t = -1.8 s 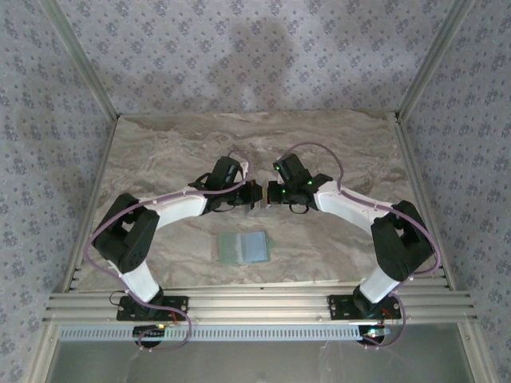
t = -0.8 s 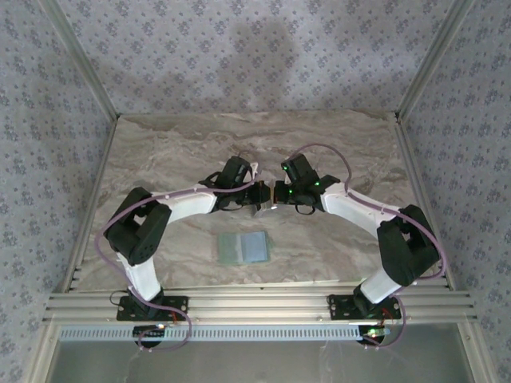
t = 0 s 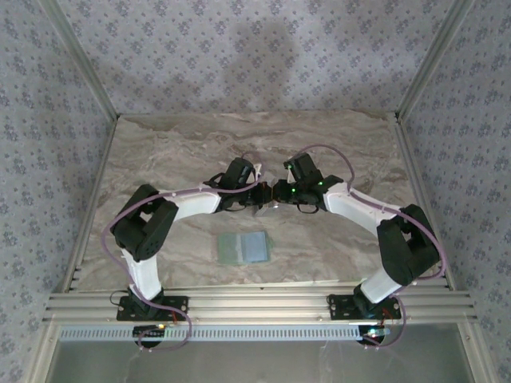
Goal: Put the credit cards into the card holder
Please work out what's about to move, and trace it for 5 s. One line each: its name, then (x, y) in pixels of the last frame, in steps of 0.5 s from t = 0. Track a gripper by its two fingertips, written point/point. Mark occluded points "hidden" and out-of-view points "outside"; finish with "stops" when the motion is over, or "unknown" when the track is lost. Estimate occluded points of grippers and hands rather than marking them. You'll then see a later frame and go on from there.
yellow credit card: (271, 192) (271, 193) (269, 194) (259, 196) (259, 197) (258, 198) (257, 199) hidden hidden hidden hidden
robot's left gripper: (273, 196)/(274, 196) (273, 196)/(273, 196) (266, 194)/(267, 194) (254, 199)/(258, 198) (251, 205)/(257, 204) (244, 207)/(253, 206) (246, 201)/(256, 200) (248, 200)/(258, 198) stops

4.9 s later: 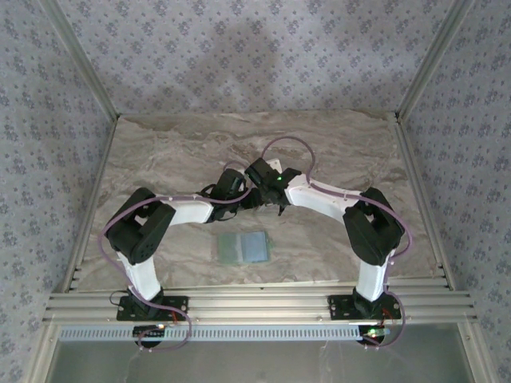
robot's right gripper: (279, 191)/(280, 190) (280, 189)/(281, 188) (281, 188)/(282, 188) (285, 184)/(285, 184) (290, 185)/(290, 185) (285, 191)/(288, 191) (279, 193)/(285, 193) (276, 193)/(285, 193) (273, 192)/(280, 192) (276, 191)/(279, 191) (285, 191)/(286, 191)

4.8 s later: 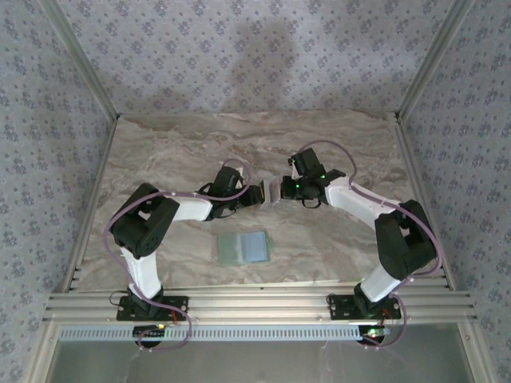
clear plastic card box: (273, 192) (270, 195) (270, 195) (272, 195) (275, 194) (278, 193) (280, 193) stops
yellow credit card: (263, 192) (259, 196) hidden hidden hidden (293, 190) stops
robot's left gripper: (252, 197)/(260, 194) (248, 201)/(253, 200) (248, 193)/(254, 193) (278, 188)/(279, 187) (288, 189)/(289, 189) (291, 191)/(292, 191) stops
robot's right gripper: (283, 191)/(284, 191) (288, 190)/(288, 190) (289, 191)/(290, 191) (292, 193)/(293, 193) (295, 192)/(295, 193) (296, 192)/(297, 192) stops

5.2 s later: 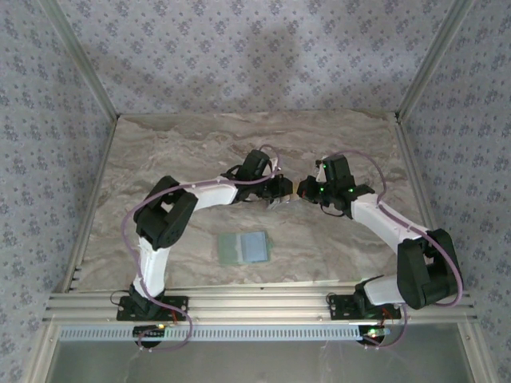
yellow credit card: (295, 188) (290, 188) (288, 188) (285, 189) (284, 189) (283, 189) (285, 189) (290, 189) (292, 190) (292, 190) (285, 189)
robot's left gripper: (292, 191)/(294, 190) (288, 188)/(290, 187) (285, 186)/(288, 185) (282, 189)/(285, 189) (282, 190)/(284, 189) (281, 191)/(284, 190) (280, 188)/(283, 188) (288, 191)/(291, 190) stops

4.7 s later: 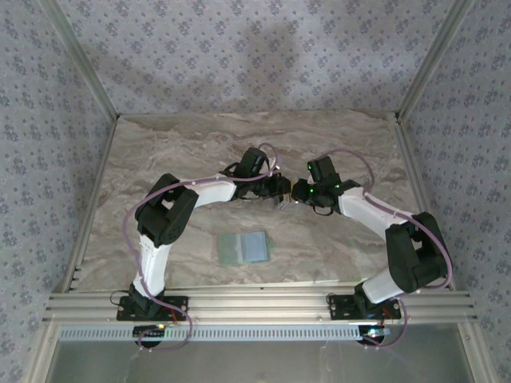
yellow credit card: (291, 189) (280, 188) (269, 188) hidden (257, 203) stops
robot's left gripper: (290, 191)/(292, 190) (286, 189)/(288, 188) (275, 188)/(277, 187) (264, 198)/(267, 197) (262, 203)/(265, 202) stops
robot's right gripper: (294, 193)/(299, 195) (293, 193)/(298, 194) (293, 191)/(301, 193) (288, 192)/(294, 193) (282, 193)/(288, 194) (277, 190)/(286, 191) (277, 188)/(283, 190) (279, 189)/(284, 190) (280, 188)/(286, 190) (286, 185)/(287, 186) (294, 184)/(295, 184)

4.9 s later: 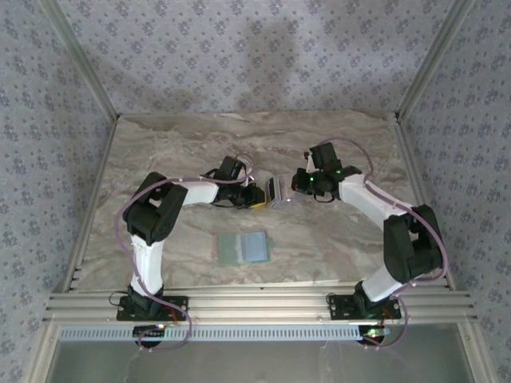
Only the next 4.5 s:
pale pink credit card: (289, 184) (297, 182) (287, 198) (258, 238) (254, 243) (252, 246) (252, 247) stops
robot's left gripper: (263, 203)/(266, 202) (260, 203)/(264, 201) (231, 213)/(241, 210) (219, 231)/(229, 229) (220, 236)/(227, 236) stops
robot's right gripper: (293, 185)/(294, 185) (302, 184)/(303, 184) (292, 196)/(293, 196) (261, 240)/(261, 240) (258, 244)/(259, 244) (258, 249)/(258, 249) (257, 251)/(257, 251) (257, 251)/(257, 251) (255, 247)/(256, 247) (253, 244)/(253, 244)

